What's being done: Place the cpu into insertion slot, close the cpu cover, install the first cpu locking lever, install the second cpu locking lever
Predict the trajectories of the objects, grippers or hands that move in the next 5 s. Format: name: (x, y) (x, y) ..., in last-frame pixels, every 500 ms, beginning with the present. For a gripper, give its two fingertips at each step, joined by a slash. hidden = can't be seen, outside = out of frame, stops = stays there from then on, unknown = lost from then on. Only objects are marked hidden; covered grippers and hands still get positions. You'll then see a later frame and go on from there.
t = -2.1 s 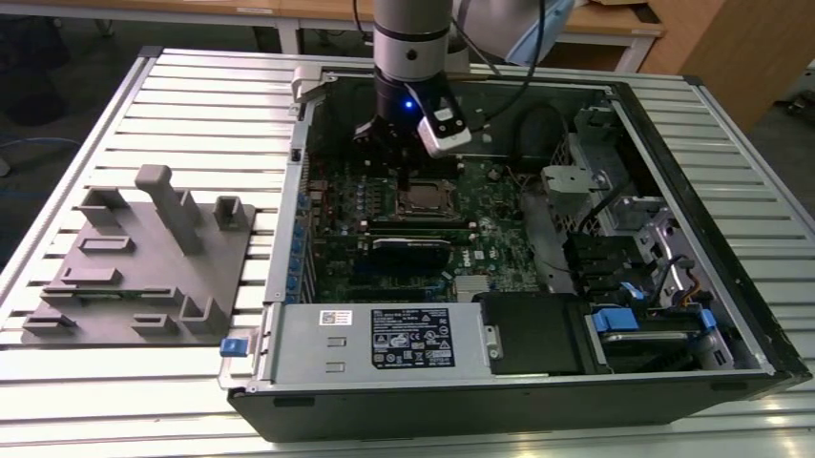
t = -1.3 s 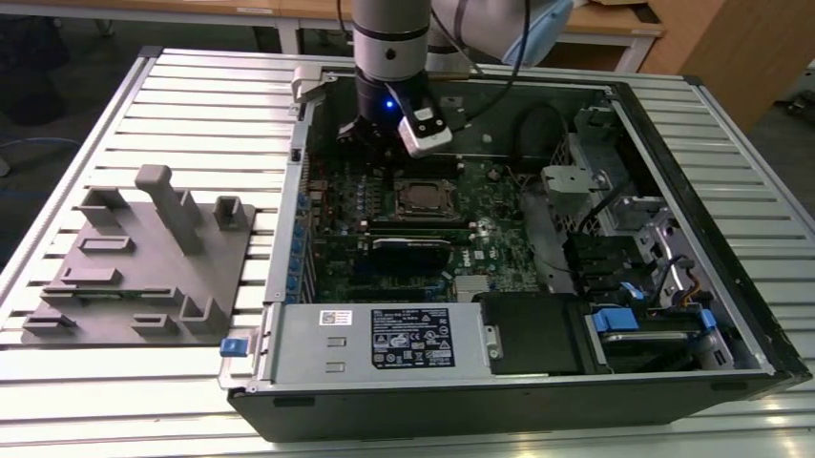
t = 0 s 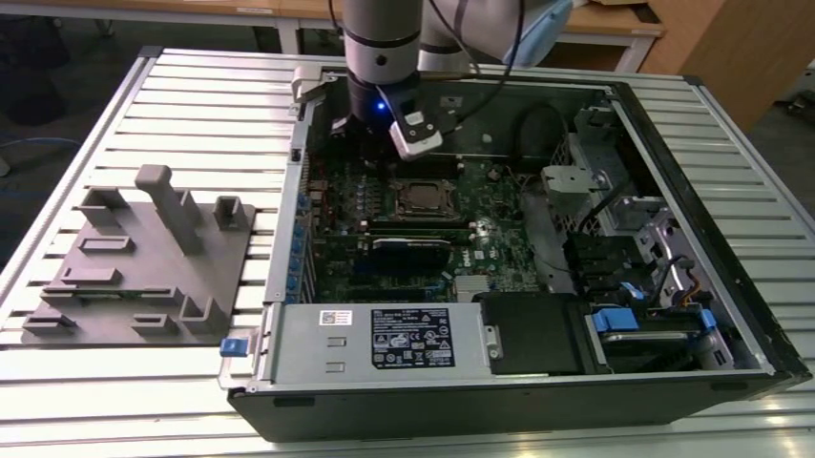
metal CPU locking lever: (386, 164) (386, 164) (386, 164) (386, 164) (387, 163) (392, 162) (399, 163) (407, 165) (415, 166) stops
gripper: (384, 183)/(384, 183) (381, 175)/(380, 175) (379, 168)/(379, 168) (379, 166)/(379, 166) (379, 160)/(379, 160) (380, 158)/(379, 158) (384, 158)/(384, 158) (393, 158)/(393, 158) (402, 159)/(402, 159) (410, 159)/(410, 159) (412, 159)/(412, 159)

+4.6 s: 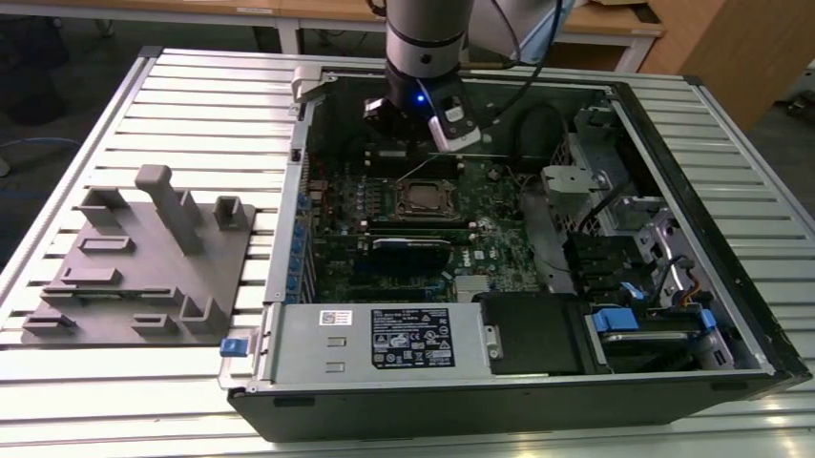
gripper: (411, 159)/(411, 159) (412, 159)/(412, 159) (412, 159)/(412, 159) (412, 160)/(412, 160) (416, 163)/(415, 163) (417, 165)/(417, 165) (418, 167)/(418, 167) (420, 170)/(420, 170) stops

